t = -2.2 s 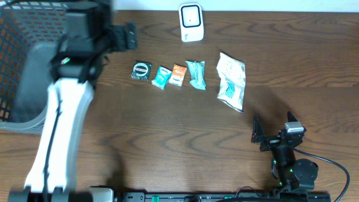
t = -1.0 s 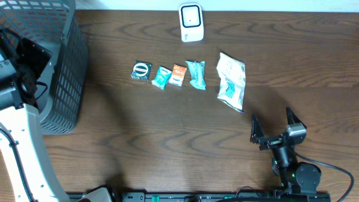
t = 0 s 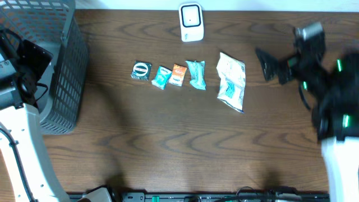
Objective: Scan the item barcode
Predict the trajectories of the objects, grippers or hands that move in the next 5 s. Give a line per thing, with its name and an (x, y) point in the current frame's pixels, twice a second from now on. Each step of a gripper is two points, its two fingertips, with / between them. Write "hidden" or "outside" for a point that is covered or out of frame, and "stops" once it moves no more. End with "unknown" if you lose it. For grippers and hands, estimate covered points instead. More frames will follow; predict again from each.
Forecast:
yellow and white snack bag: (232, 82) (232, 82) (229, 83) (222, 89) (225, 87) (226, 87) (225, 87) (225, 88) stops
robot's right gripper: (257, 50)/(290, 32) (230, 58)/(238, 58) (228, 88)/(230, 89) (225, 95)/(225, 95) (238, 65)/(238, 65) (226, 75)/(226, 75) (232, 76)/(232, 76) (220, 110)/(220, 110) (242, 80)/(242, 80) (227, 79)/(227, 79) (229, 73)/(229, 73)

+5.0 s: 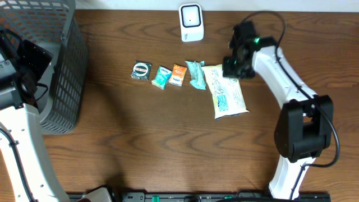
yellow and white snack bag: (225, 90) (224, 92) (225, 91) (225, 91) (225, 91) (229, 90) (233, 88) (238, 83) (233, 70) (239, 77) (247, 87)
robot's right gripper: (229, 73)/(229, 73) (221, 106)/(221, 106) (225, 89)/(225, 89) (226, 70)/(227, 70) (228, 78)/(232, 79) (202, 88)/(228, 84) (213, 97)/(238, 93) (245, 91)/(245, 91) (227, 72)/(228, 72) (236, 86)/(237, 87) (263, 86)/(267, 90)

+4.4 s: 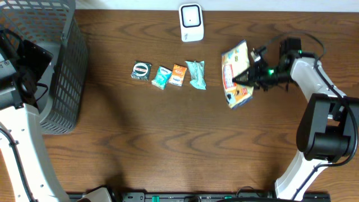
yellow and white snack bag: (237, 75) (245, 85) (250, 91) (251, 91) (252, 91) (248, 89) (246, 88) (245, 88) (243, 88) (241, 88) (236, 89)
robot's right gripper: (234, 82)/(234, 82) (258, 89)/(262, 94) (260, 75)/(260, 75) (244, 93)/(244, 93) (254, 74)/(254, 74) (248, 79)/(249, 79) (245, 67)/(246, 68) (246, 100)/(247, 100) (240, 72)/(263, 76) (240, 79)/(262, 84) (236, 87)/(243, 89)

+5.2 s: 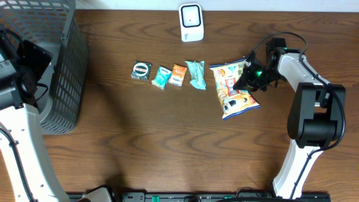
yellow and white snack bag: (233, 89) (226, 69) (223, 45) (208, 38) (193, 31) (204, 29) (267, 49) (333, 78) (346, 90) stops
robot's right gripper: (235, 88)/(235, 88) (229, 62)/(229, 62) (225, 40)/(225, 40) (200, 12)/(200, 12) (195, 25)/(195, 25) (209, 20)/(209, 20) (290, 28)/(290, 28) (343, 58)/(355, 73) (293, 46)/(306, 60) (216, 54)/(232, 54) (201, 67)/(202, 67)

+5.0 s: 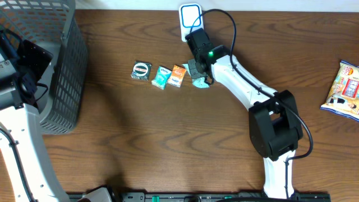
long pale teal packet: (196, 74) (197, 75) (203, 88) (207, 95) stops
robot's right gripper: (201, 67)/(202, 67) (197, 72)/(197, 72) (207, 94)/(207, 94) (211, 98)/(212, 98) (205, 106)/(205, 106) (205, 90)/(208, 89) (205, 85)/(205, 85) (204, 90)/(204, 90) (209, 99)/(209, 99) (200, 108)/(201, 108) (197, 93)/(207, 89)

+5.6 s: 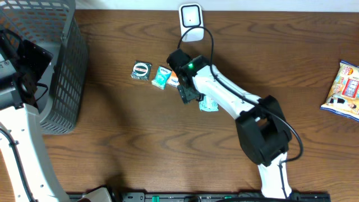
long pale teal packet: (208, 98) (208, 98) (208, 98) (208, 98) (204, 98) (200, 98) (199, 98) (199, 98) (199, 98) (193, 85) (183, 64)
robot's right gripper: (191, 95)/(215, 86) (198, 97)/(211, 91) (203, 98)/(210, 95) (207, 100)/(218, 94) (207, 85)/(223, 82) (217, 96)/(220, 96) (202, 99)/(210, 99) (202, 98)/(212, 99) (202, 102)/(202, 102) (201, 73)/(201, 73) (191, 59)/(191, 59)

